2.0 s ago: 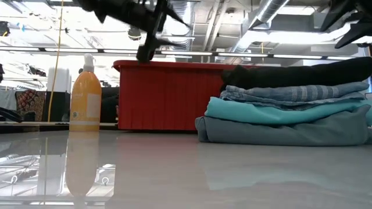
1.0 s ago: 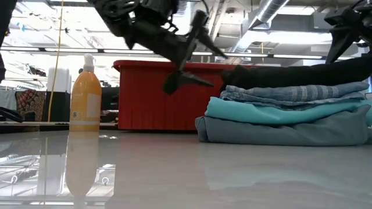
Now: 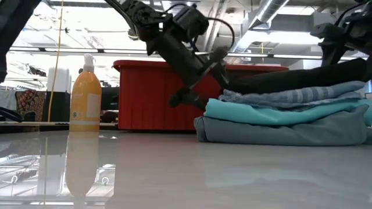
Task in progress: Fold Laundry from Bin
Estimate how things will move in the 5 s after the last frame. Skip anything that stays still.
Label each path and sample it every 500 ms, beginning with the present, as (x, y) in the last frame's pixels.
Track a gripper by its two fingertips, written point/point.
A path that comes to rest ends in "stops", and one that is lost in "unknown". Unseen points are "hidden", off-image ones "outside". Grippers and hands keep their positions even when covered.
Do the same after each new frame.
stack of folded clothes: (292, 107) (284, 111) (267, 111) (264, 110) (260, 109) (257, 108) (259, 106) (259, 105) (260, 106) (256, 107) (250, 108)
left gripper: (217, 115)/(235, 98) (216, 124)/(235, 106) (207, 128)/(231, 109) (208, 126)/(231, 108) (209, 124)/(230, 107) (209, 120)/(228, 104) (208, 113)/(226, 96) (208, 108)/(224, 92) (208, 108)/(224, 93) (206, 109)/(223, 95) (202, 116)/(217, 101)
right gripper: (356, 88)/(321, 79) (350, 106)/(319, 94) (340, 122)/(308, 101) (333, 120)/(302, 99) (326, 119)/(297, 96) (320, 117)/(292, 93) (322, 112)/(293, 89) (329, 109)/(296, 88) (341, 119)/(305, 96) (338, 130)/(304, 104) (321, 133)/(293, 105)

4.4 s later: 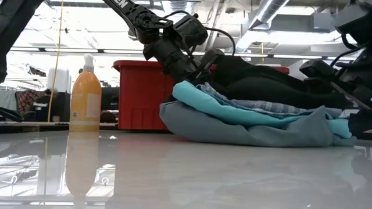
stack of folded clothes: (257, 107) (253, 108) (239, 107) (234, 75) (228, 43) (212, 16) (196, 59) (189, 90) hidden hidden hidden
left gripper: (207, 107)/(224, 93) (203, 116)/(219, 101) (198, 118)/(213, 103) (195, 85)/(208, 69) (192, 52)/(203, 35) (187, 24)/(196, 9) (184, 64)/(191, 52) (174, 96)/(183, 85) (165, 99)/(181, 85) (163, 87)/(181, 73) (176, 40)/(187, 28)
right gripper: (341, 129)/(306, 103) (325, 134)/(296, 106) (302, 131)/(279, 105) (286, 90)/(267, 66) (270, 49)/(256, 27) (245, 21)/(236, 3) (217, 63)/(209, 49) (221, 93)/(210, 81) (229, 96)/(213, 81) (230, 89)/(210, 73) (230, 54)/(217, 40)

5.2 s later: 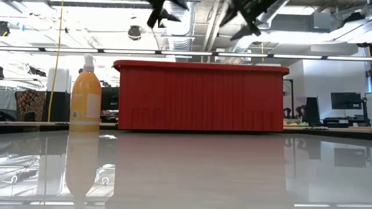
left gripper: (181, 21)/(189, 10) outside (149, 6)/(146, 0) (142, 39)/(142, 23) (130, 45)/(129, 27) (118, 51)/(115, 32) (114, 55)/(111, 39) (112, 60)/(109, 46) (109, 75)/(108, 64) (104, 90)/(103, 82) (102, 93)/(102, 85)
right gripper: (230, 39)/(220, 26) (237, 9)/(233, 0) (241, 10)/(244, 0) (255, 41)/(255, 35) (270, 48)/(270, 43) (285, 55)/(285, 52) (291, 62)/(292, 59) (296, 68)/(296, 65) stops

